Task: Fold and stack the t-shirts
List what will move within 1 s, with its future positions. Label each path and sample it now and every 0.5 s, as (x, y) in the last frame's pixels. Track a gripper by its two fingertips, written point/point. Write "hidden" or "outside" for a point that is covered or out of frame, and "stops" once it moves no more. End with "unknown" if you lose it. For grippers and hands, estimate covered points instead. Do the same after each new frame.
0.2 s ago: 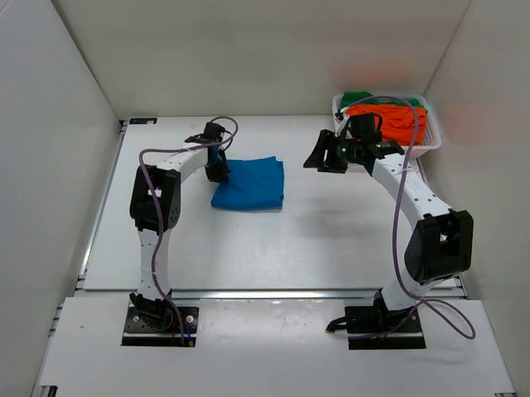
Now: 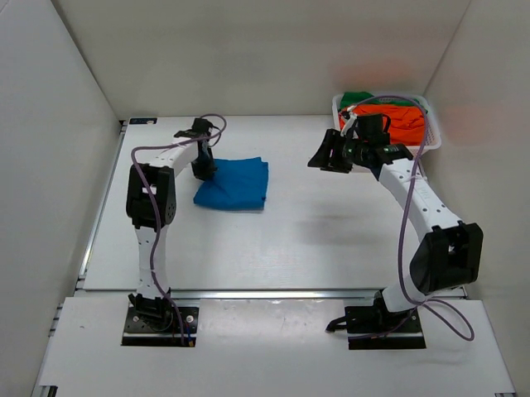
folded blue t-shirt: (234, 184) (191, 155) (171, 145)
robot's left gripper: (208, 181)/(208, 181) (164, 153)/(164, 153) (143, 142)/(143, 142)
robot's right gripper: (308, 164)/(320, 167) (308, 177)/(320, 179) (299, 179)/(311, 181)

